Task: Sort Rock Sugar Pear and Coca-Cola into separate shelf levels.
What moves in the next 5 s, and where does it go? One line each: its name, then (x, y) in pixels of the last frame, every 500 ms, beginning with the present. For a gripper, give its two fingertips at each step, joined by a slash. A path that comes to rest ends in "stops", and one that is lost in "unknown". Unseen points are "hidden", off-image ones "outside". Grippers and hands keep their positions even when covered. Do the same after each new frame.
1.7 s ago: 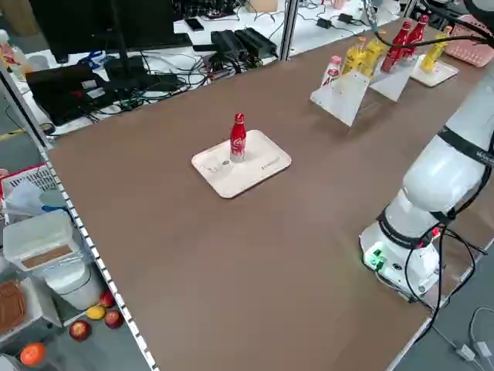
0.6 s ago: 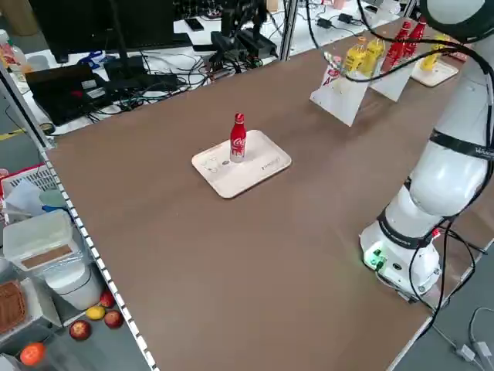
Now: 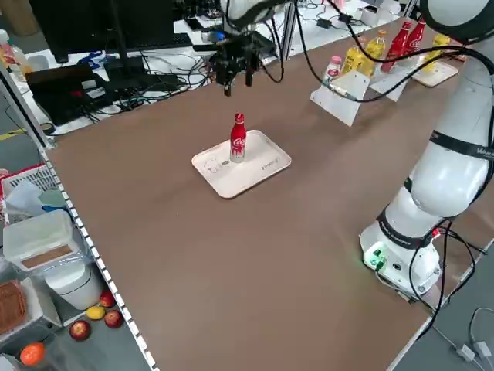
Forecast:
red Coca-Cola bottle: (238, 140) (238, 140) (237, 140) (237, 141) (272, 105) (306, 69) (341, 32) (372, 34) (388, 38) (384, 45) (381, 50)
yellow pear drink bottle: (435, 51) (435, 51) (435, 51) (435, 51) (435, 51) (435, 51) (435, 51) (431, 45) (425, 38) (414, 31) (405, 29)
left gripper: (228, 96)/(249, 86) (230, 105)/(247, 97) (232, 114)/(245, 107) (234, 124)/(243, 118) (271, 86)/(280, 81) (307, 48)/(316, 44) (344, 10)/(353, 7) (377, 11)/(385, 9) (394, 15)/(402, 13) (391, 21)/(398, 19) (387, 26)/(395, 24)
right gripper: outside outside outside outside outside outside (443, 30)/(452, 31) (439, 24)/(448, 25) (432, 17)/(441, 18) (421, 10)/(430, 11) (412, 9)/(421, 9)

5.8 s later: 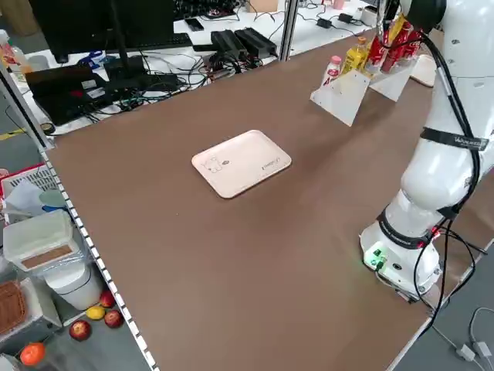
yellow pear drink bottle: (394, 33) (392, 36) (391, 36) (391, 36) (390, 38) (389, 41) (389, 44) stops
left gripper: (383, 31)/(391, 29) (382, 34)/(390, 32) (382, 25)/(395, 20) (381, 15)/(400, 9) outside outside outside outside outside outside outside
right gripper: (400, 13)/(408, 14) (398, 15)/(407, 16) (398, 15)/(406, 16) (397, 15)/(405, 16) (396, 18)/(404, 18) (395, 21)/(403, 22) (394, 23)/(403, 24) outside outside outside outside

